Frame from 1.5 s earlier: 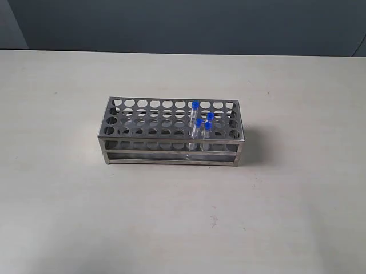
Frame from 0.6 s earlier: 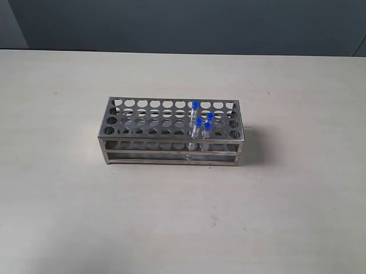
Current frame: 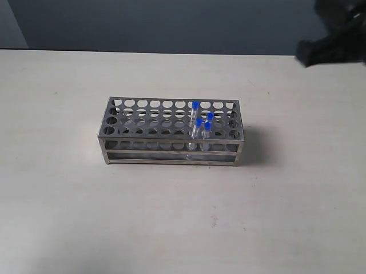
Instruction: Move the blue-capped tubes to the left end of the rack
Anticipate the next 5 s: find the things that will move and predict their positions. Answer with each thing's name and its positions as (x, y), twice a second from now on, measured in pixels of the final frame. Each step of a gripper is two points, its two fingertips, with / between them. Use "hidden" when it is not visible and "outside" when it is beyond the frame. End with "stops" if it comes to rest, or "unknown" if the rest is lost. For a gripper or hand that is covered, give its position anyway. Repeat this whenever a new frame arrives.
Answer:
blue-capped clear tube: (206, 137) (206, 137) (206, 137) (206, 137) (206, 137) (206, 137) (206, 137) (206, 135) (206, 134) (207, 130) (209, 118)
robot's right gripper: (311, 3)/(311, 2) (223, 86)/(235, 79) (210, 109)/(220, 101) (202, 116)/(211, 108) (206, 130)/(215, 121) (206, 146)/(215, 138) (206, 136)/(215, 128) (201, 140)/(210, 133) (203, 133)/(213, 125) (205, 128)/(210, 124) (208, 114)/(213, 110)

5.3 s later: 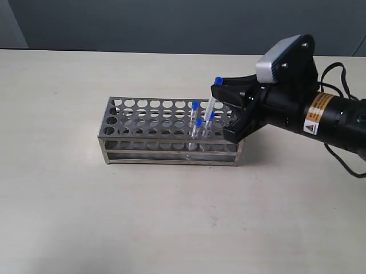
blue-capped clear tube: (213, 99) (165, 56) (140, 69) (118, 81) (114, 93) (118, 102) (118, 106) stops
robot's right gripper: (213, 90)/(219, 85) (163, 46)/(169, 39) (119, 66)/(124, 60) (116, 71)/(121, 66) (111, 88)/(116, 84) (114, 98)/(120, 91) (108, 89)/(122, 75) (137, 15)/(156, 1) (209, 98)/(227, 83) (213, 87)/(232, 78) (203, 114)/(219, 106)

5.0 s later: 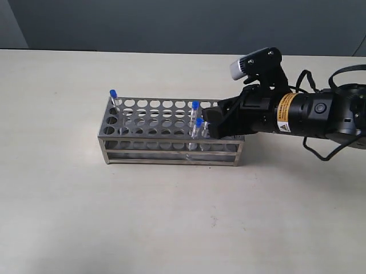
blue-capped clear tube: (208, 126) (208, 126) (208, 126) (208, 123) (211, 98) (186, 51) (115, 80) (116, 89) (117, 99) (118, 112) (118, 115)
robot's right gripper: (203, 114)/(219, 106) (205, 124)/(220, 114) (201, 123)/(216, 113) (204, 121)/(209, 118) (209, 92)/(215, 89) (182, 42)/(189, 37) (110, 71)/(116, 65) (113, 83)/(119, 78) (108, 87)/(114, 82) (109, 99)/(119, 89) (143, 16)/(157, 6)

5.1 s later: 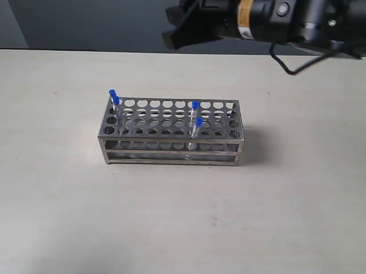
blue-capped clear tube: (195, 135) (195, 135) (195, 135) (195, 135) (195, 127) (184, 87) (139, 64) (113, 87) (110, 99) (112, 110) (113, 117)
robot's right gripper: (165, 16)/(179, 7) (201, 117)/(213, 107) (192, 147)/(209, 133) (187, 129)/(205, 116) (189, 128)/(194, 124) (181, 66)/(188, 61) (125, 57)/(131, 51) (102, 76)/(108, 70) (103, 92)/(108, 86) (101, 106)/(107, 101) (95, 102)/(105, 92)

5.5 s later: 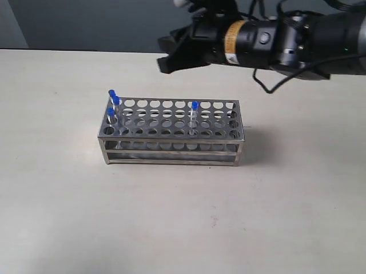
blue-capped clear tube: (193, 118) (193, 118) (193, 118) (195, 112) (145, 71) (124, 79) (114, 100) (110, 123) (112, 132) stops
robot's right gripper: (164, 45)/(176, 38) (193, 81)/(210, 72) (185, 103)/(200, 93) (189, 111)/(194, 108) (145, 51)/(151, 45) (90, 94)/(96, 87) (90, 100)/(95, 93) (100, 113)/(106, 105) (130, 53)/(130, 53) (332, 14)/(332, 14) outside

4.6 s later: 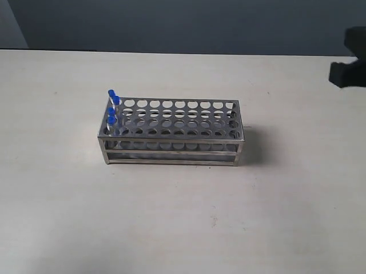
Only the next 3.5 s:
robot's right gripper: (350, 30)/(350, 30) outside outside outside stops

